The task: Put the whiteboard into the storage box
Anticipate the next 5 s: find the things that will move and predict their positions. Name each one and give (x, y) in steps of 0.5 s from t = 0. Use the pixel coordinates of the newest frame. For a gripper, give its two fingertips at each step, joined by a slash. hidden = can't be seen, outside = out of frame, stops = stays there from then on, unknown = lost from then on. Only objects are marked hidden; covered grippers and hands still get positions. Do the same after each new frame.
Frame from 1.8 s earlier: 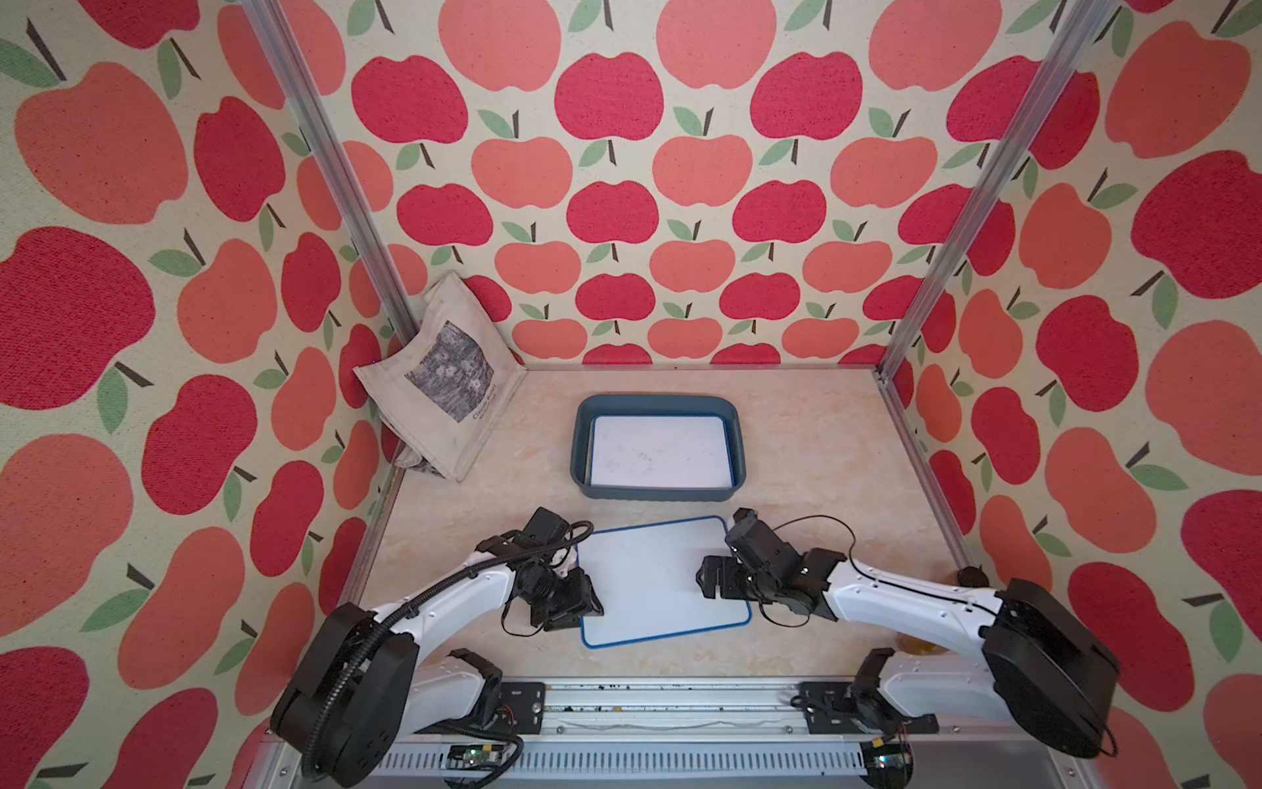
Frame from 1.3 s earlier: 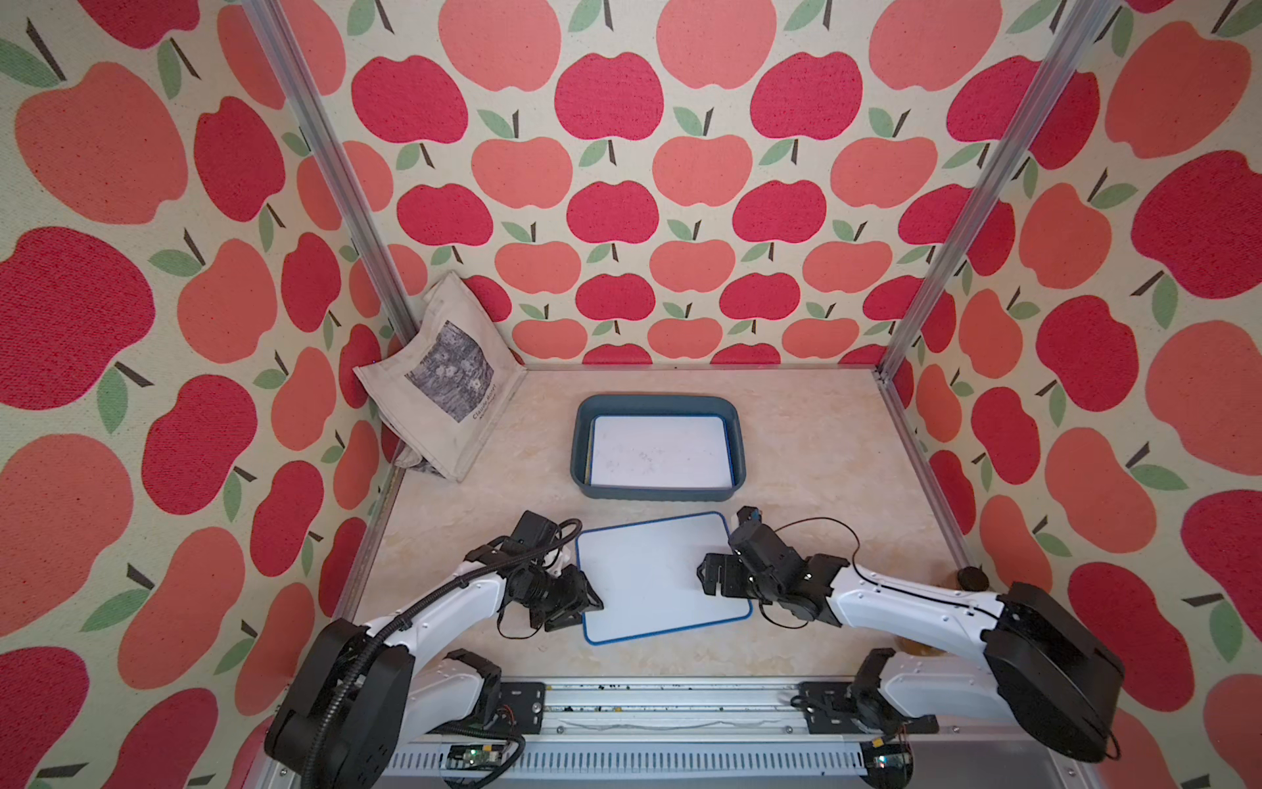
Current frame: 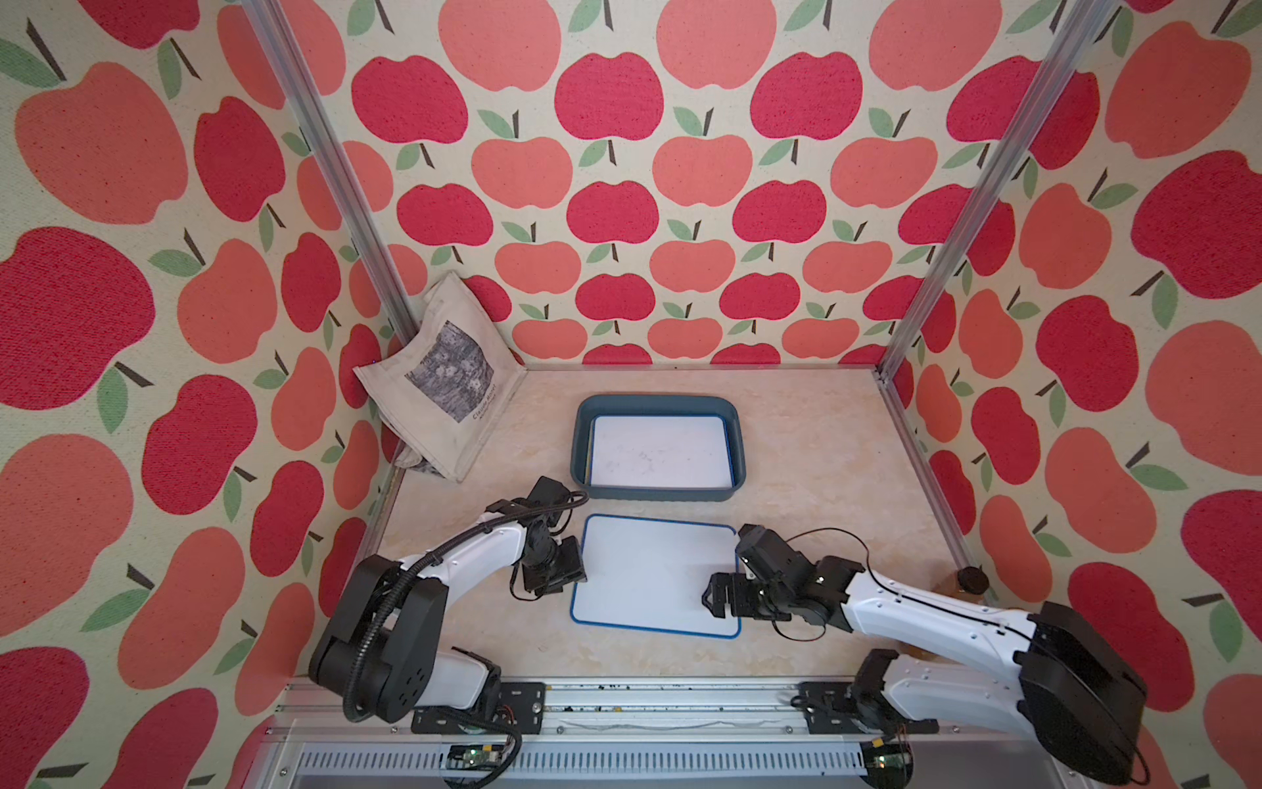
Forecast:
blue-framed whiteboard: (657, 572) (658, 567) (662, 563) (666, 559) (665, 556) (660, 553) (657, 551) (657, 550) (653, 549) (653, 546) (643, 543)
robot's left gripper: (563, 589)/(586, 580) (576, 592)/(600, 586) (592, 592)/(611, 581) (595, 594)/(612, 580) (594, 580)/(608, 568) (612, 571)/(621, 563) (612, 565)/(622, 557) (607, 569)/(616, 562) (602, 568)/(608, 563) (603, 562)/(606, 558) (598, 555)/(599, 554)
robot's right gripper: (703, 598)/(745, 602) (695, 586)/(735, 593) (701, 564)/(742, 571) (703, 562)/(744, 568) (706, 571)/(748, 577) (695, 583)/(734, 587) (692, 587)/(729, 591) (692, 587)/(728, 592) (689, 584)/(725, 589) (694, 581)/(731, 587) (718, 568)/(756, 578)

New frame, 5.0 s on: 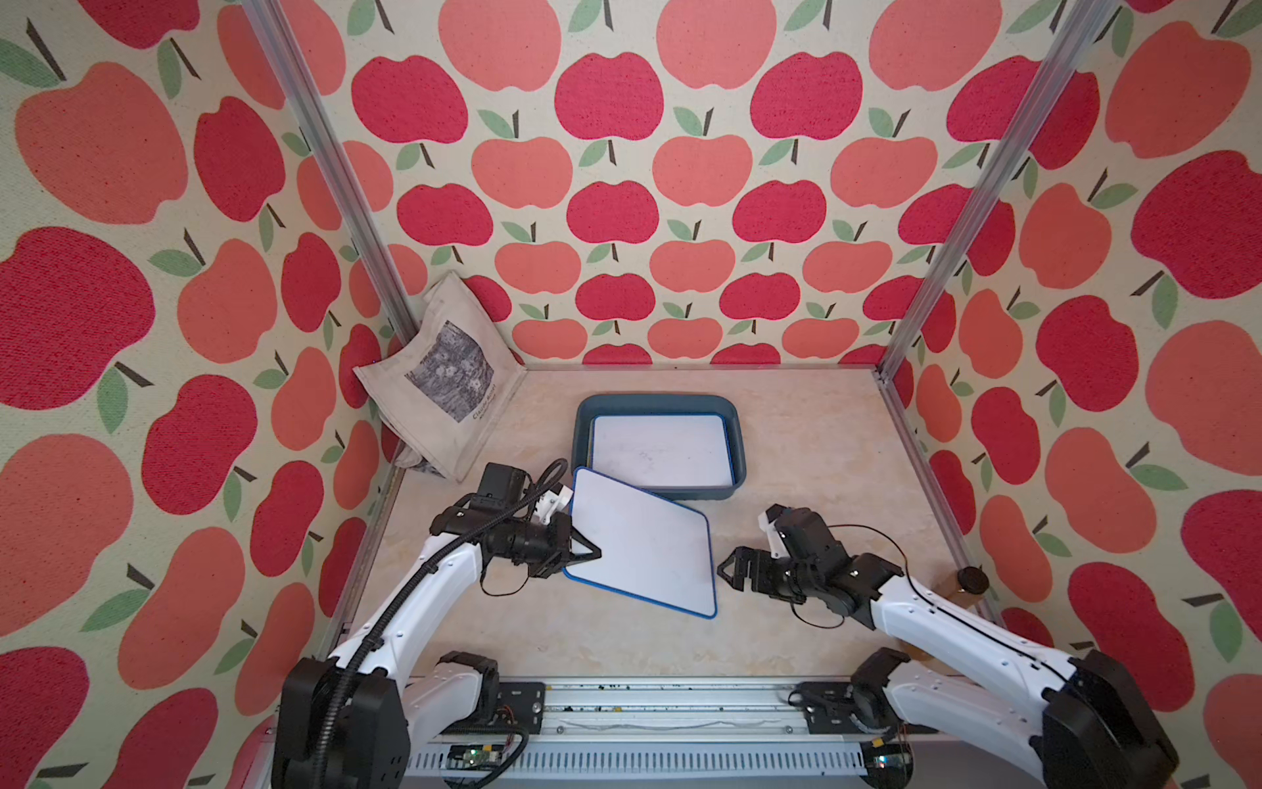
blue-framed whiteboard: (643, 542) (635, 540) (629, 519) (628, 467) (633, 434) (639, 422) (651, 419) (665, 421) (666, 430) (663, 437) (663, 440)
robot's left gripper: (598, 555)/(599, 553) (590, 554)/(592, 553) (587, 531)/(589, 530) (585, 478)/(587, 477) (595, 440)/(596, 439) (602, 420)/(603, 419) (615, 416)/(617, 415) (632, 419)/(633, 418) (630, 446)/(633, 443) (621, 460)/(629, 454) (619, 464)/(628, 458)
robot's right gripper: (719, 568)/(757, 578) (737, 560)/(778, 570) (739, 551)/(781, 559) (740, 552)/(784, 558) (739, 545)/(783, 548) (740, 543)/(785, 543) stops

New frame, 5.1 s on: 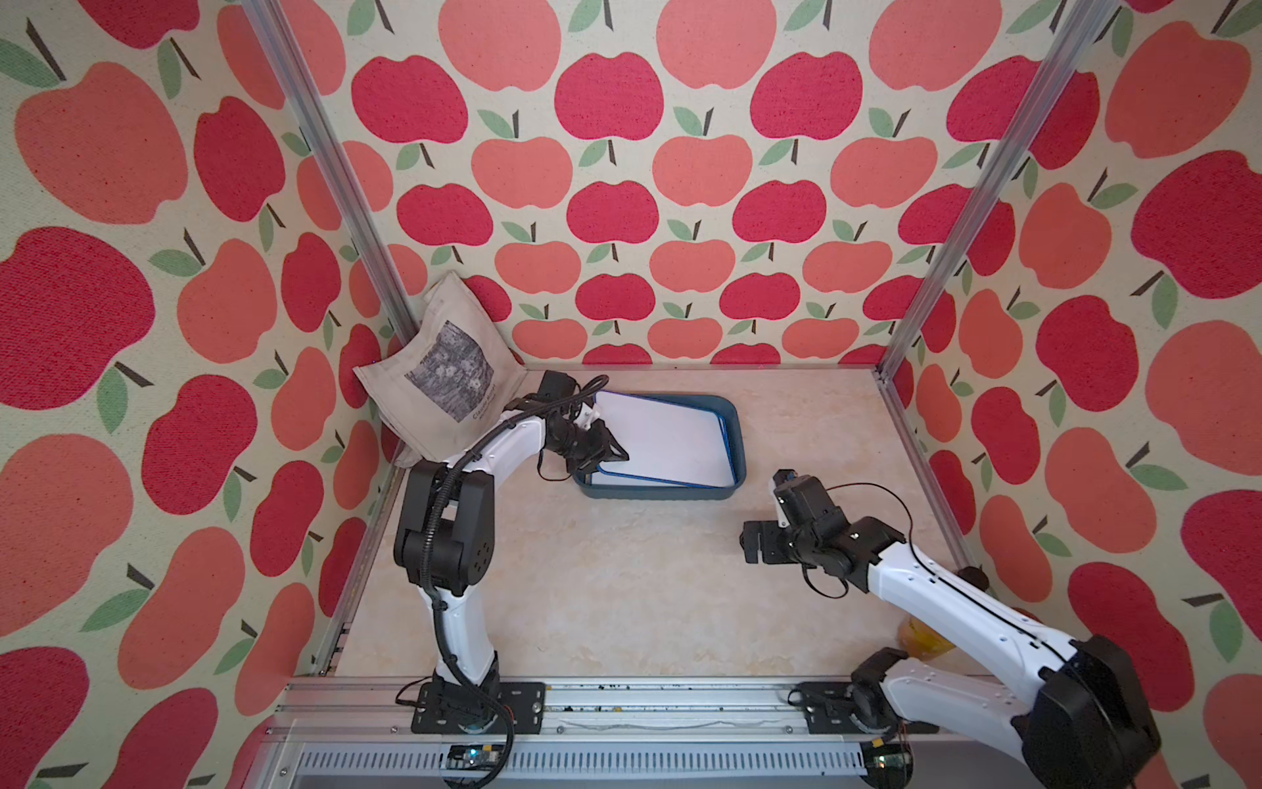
robot's left gripper: (619, 464)/(628, 458) (625, 451)/(634, 446) (625, 449)/(634, 445) (618, 451)/(630, 447) (610, 452)/(623, 447) (606, 463)/(620, 457) (601, 468)/(615, 462) (597, 475)/(612, 470) stops

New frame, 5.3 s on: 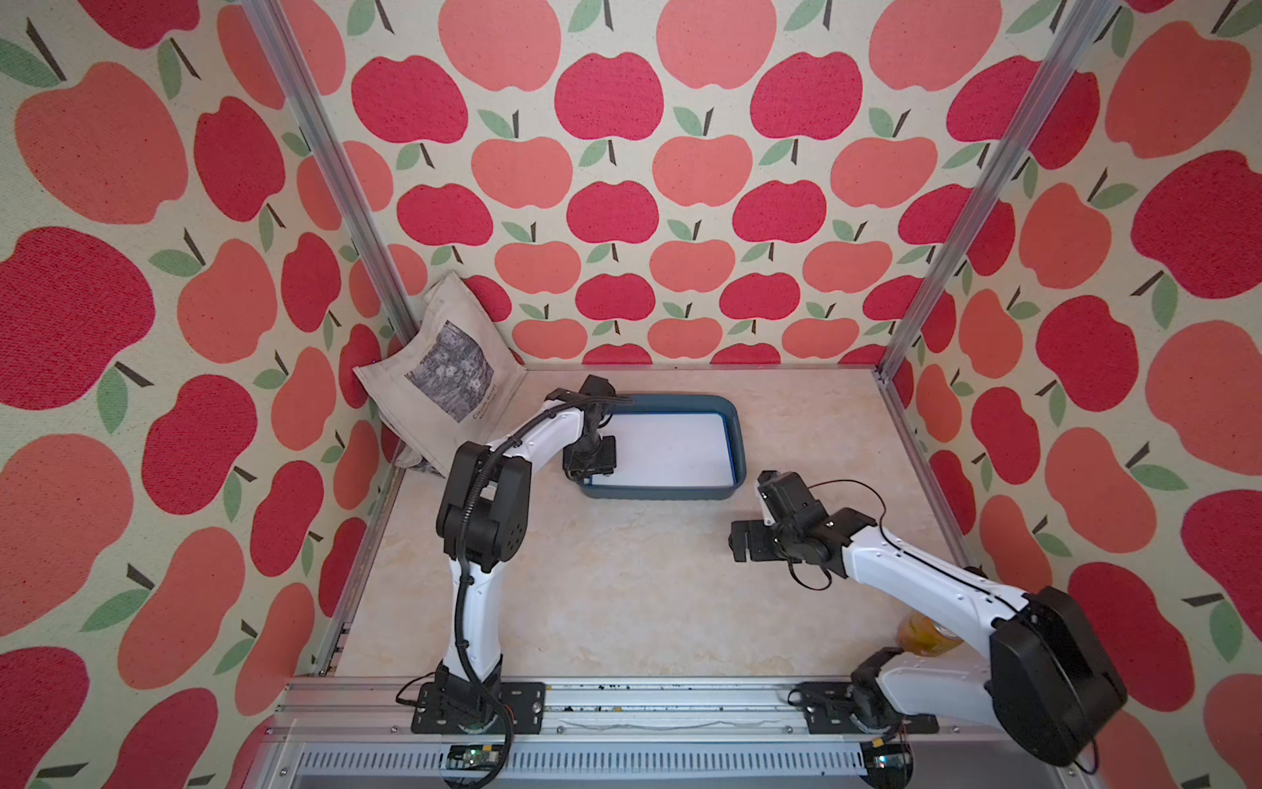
robot's left gripper: (590, 475)/(608, 474) (582, 458)/(600, 457) (552, 456)/(573, 455) (472, 480)/(519, 466) (455, 491)/(505, 479) (463, 482)/(511, 476) (470, 477)/(518, 474) (469, 486)/(516, 483) (464, 477)/(510, 470) stops
robot's right gripper: (730, 538)/(775, 537) (732, 530)/(777, 526) (734, 515)/(780, 506) (751, 491)/(797, 476) (802, 474)/(852, 469) (804, 474)/(852, 470) (802, 478)/(849, 475) (805, 464)/(851, 460) (794, 470)/(836, 461) stops

